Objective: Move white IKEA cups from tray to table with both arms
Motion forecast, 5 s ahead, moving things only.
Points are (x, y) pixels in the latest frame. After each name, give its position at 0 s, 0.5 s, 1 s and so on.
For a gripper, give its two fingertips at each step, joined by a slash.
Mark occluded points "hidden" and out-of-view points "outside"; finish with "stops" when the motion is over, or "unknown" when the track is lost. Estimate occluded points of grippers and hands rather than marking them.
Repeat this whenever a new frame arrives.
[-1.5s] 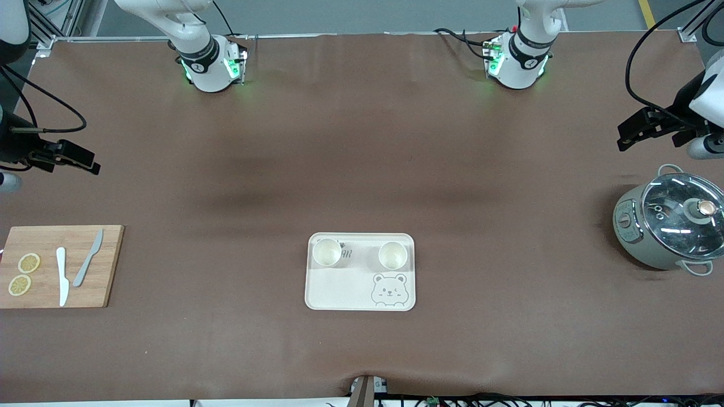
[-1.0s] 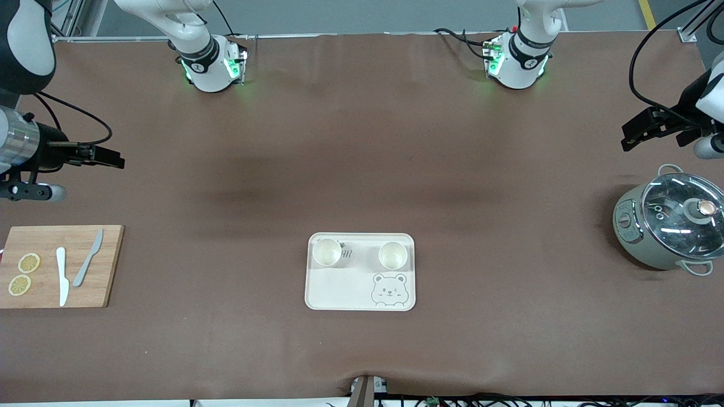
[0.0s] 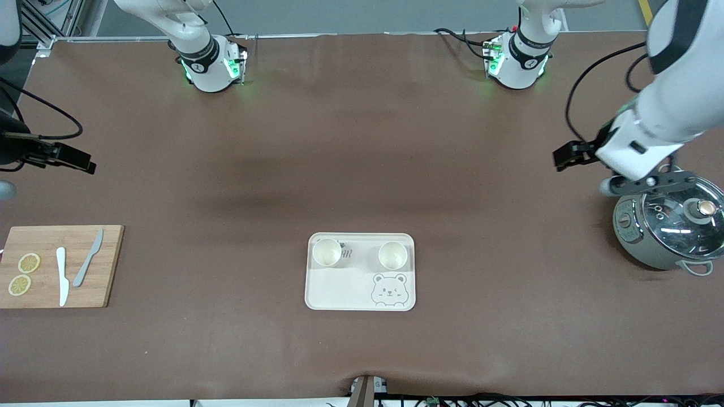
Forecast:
white cup: (393, 256) (393, 256) (393, 256) (393, 256) (393, 256) (400, 258) (419, 267) (446, 266) (473, 263) (501, 260) (504, 258)
robot's left gripper: (559, 167)/(604, 164) (470, 199)/(508, 190) (410, 225)/(442, 213) (396, 249)/(423, 236) (397, 256)/(413, 248) (406, 256)/(407, 255) (425, 267)/(426, 266) (462, 264)/(463, 264) (499, 263)/(500, 262) (513, 257)/(514, 257) (511, 254)/(512, 253)
robot's right gripper: (48, 164)/(92, 169) (31, 162)/(75, 169) (34, 190)/(75, 199) (43, 205)/(83, 214) (70, 216)/(108, 224) (112, 228)/(144, 235) (144, 229)/(175, 239) (211, 238)/(241, 250) (266, 243)/(293, 256) (291, 246)/(317, 257) (308, 247)/(321, 252)

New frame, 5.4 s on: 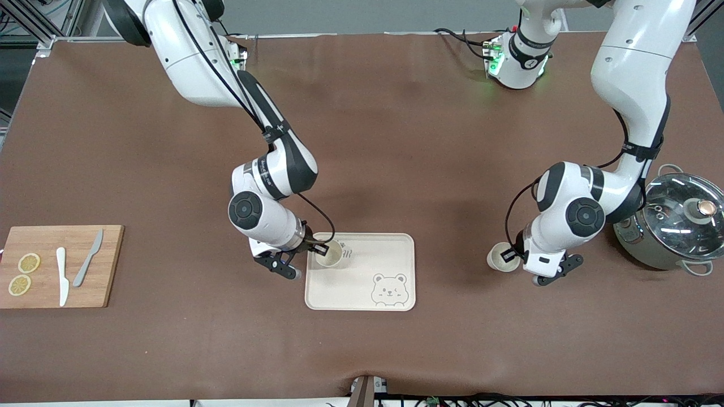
white cup: (328, 252) (321, 246) (274, 240) (222, 230) (184, 224) (163, 221) stops
white cup: (503, 258) (516, 253) (526, 245) stops
robot's left gripper: (510, 254)/(511, 253) (523, 250)/(524, 249) (532, 245)/(536, 243) (533, 253)/(555, 241) (554, 249)/(586, 236) (582, 235)/(620, 226) (616, 218)/(662, 211) (617, 203)/(663, 196) (627, 175)/(677, 169) (632, 137)/(685, 135) (638, 126)/(690, 123)
robot's right gripper: (317, 248)/(322, 250) (311, 242)/(312, 242) (262, 233)/(263, 233) (209, 225)/(210, 226) (170, 222)/(171, 222) (143, 220)/(144, 220) (147, 219)/(153, 219) (119, 221)/(146, 221) (43, 223)/(82, 223) (12, 173)/(55, 176) (20, 155)/(61, 159)

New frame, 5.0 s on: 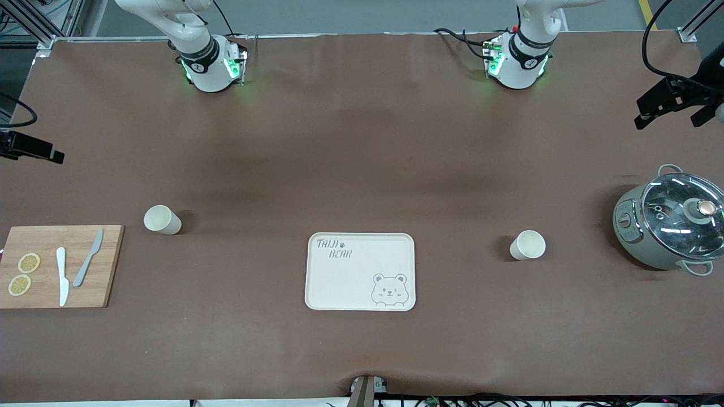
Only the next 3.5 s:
robot's left gripper: (638, 126)/(690, 123) (642, 122)/(694, 119) (644, 120)/(696, 117) (628, 129)/(677, 127) (626, 131)/(675, 130) (619, 130)/(668, 130) stops
robot's right gripper: (20, 155)/(61, 159) (26, 130)/(68, 132) stops

